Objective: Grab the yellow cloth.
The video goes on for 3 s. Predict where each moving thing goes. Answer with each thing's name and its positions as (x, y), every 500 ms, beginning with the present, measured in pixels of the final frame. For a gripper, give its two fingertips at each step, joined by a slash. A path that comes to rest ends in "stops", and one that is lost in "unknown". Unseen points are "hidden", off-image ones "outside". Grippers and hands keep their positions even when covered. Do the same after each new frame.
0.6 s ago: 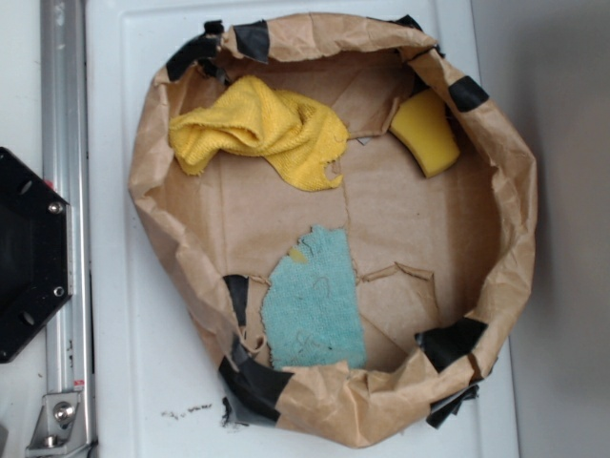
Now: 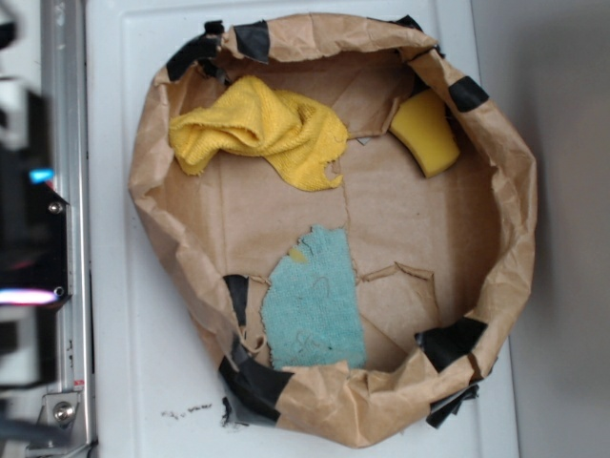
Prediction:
yellow cloth: (260, 130) (260, 130) (260, 130) (262, 131) (266, 130) (292, 152) (356, 231)
black robot gripper: outside outside (246, 150)/(329, 129) (238, 132)/(292, 119) (253, 119)/(278, 113) (277, 145)/(302, 138) (330, 223)/(360, 215)

